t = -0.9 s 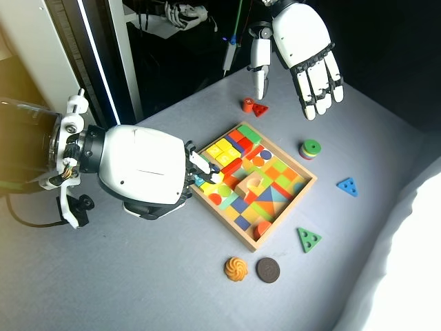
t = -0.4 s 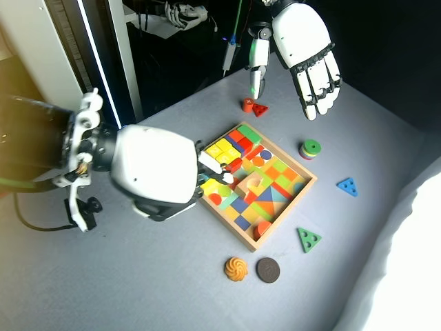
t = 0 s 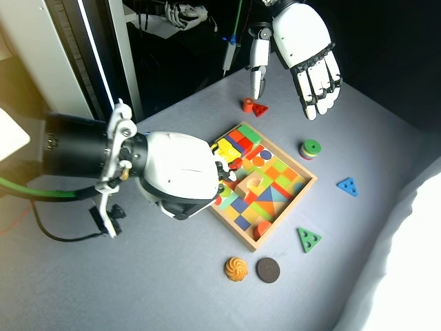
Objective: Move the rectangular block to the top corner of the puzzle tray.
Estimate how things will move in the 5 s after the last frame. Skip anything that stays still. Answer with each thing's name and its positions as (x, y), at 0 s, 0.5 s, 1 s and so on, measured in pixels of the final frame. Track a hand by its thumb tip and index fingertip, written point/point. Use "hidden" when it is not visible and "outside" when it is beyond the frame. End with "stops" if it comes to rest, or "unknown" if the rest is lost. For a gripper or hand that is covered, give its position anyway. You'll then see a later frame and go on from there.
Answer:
wooden block with semicircular notch: (249, 185) (249, 185) (249, 185) (249, 185) (249, 185) (249, 185) (245, 185) (243, 190) (247, 201) (249, 211) (254, 217)
left robot hand: (213, 180)/(234, 178) (231, 185)/(252, 171) (233, 188)/(252, 174) (235, 190)/(253, 176) (237, 190)/(252, 177) (238, 190)/(252, 177) (233, 190)/(248, 178) (232, 194)/(246, 183) (235, 205)/(249, 197) (238, 215)/(252, 208) (243, 223)/(256, 216)

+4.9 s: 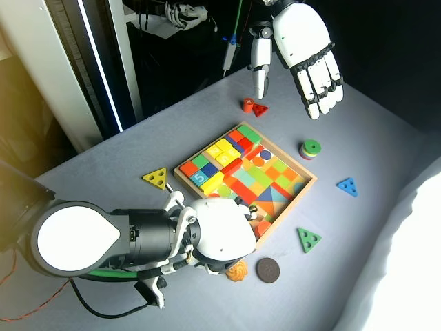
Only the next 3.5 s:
wooden block with semicircular notch: (253, 217) (260, 221) (263, 223) (261, 225) (260, 226) hidden hidden (260, 226)
left robot hand: (242, 222)/(255, 215) (248, 227)/(262, 219) (250, 229)/(264, 221) (248, 231)/(261, 224) (248, 233)/(264, 225) (258, 231)/(280, 220) (256, 222)/(282, 210) (235, 210)/(267, 202)

